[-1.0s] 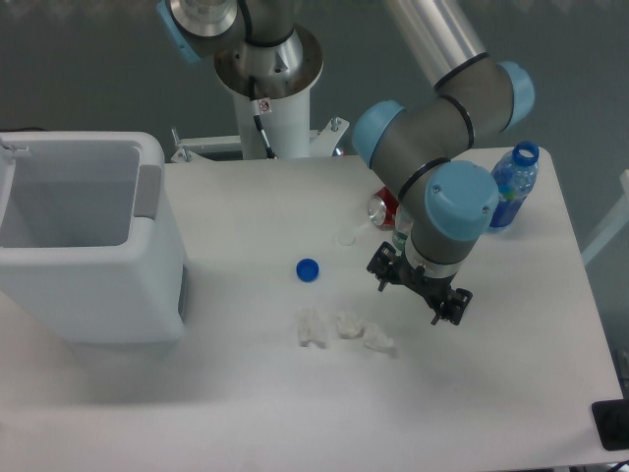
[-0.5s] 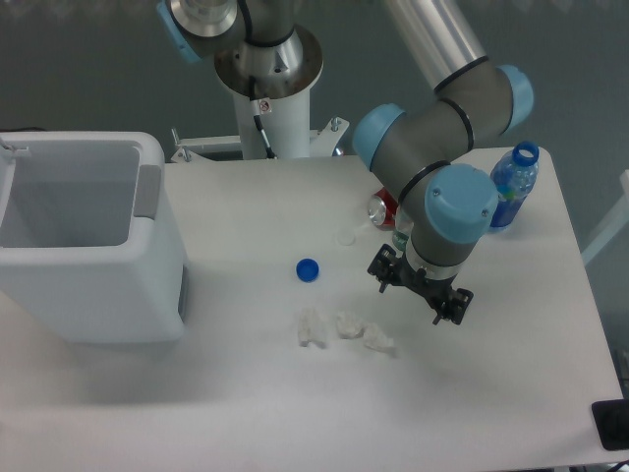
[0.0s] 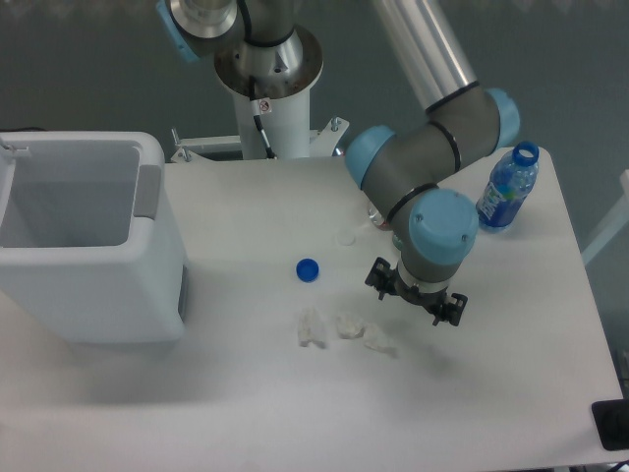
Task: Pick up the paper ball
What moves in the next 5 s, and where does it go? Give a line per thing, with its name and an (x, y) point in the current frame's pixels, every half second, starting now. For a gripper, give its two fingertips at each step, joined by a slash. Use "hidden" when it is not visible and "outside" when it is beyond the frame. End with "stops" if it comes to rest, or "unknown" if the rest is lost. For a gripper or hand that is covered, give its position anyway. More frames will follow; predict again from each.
white crumpled paper ball: (378, 339) (378, 339) (379, 340) (376, 343) (371, 349) (368, 352) (368, 353) (368, 354) (378, 346) (394, 330) (410, 315)
gripper: (433, 316)/(384, 293) (430, 344)/(383, 322) (418, 344)/(381, 326) (396, 345)/(372, 333) (383, 340)/(382, 339) (392, 341)/(381, 336) (408, 353)/(357, 338) (395, 357)/(349, 344) (373, 353)/(367, 352) (382, 350)/(382, 350) (403, 310)/(403, 310)

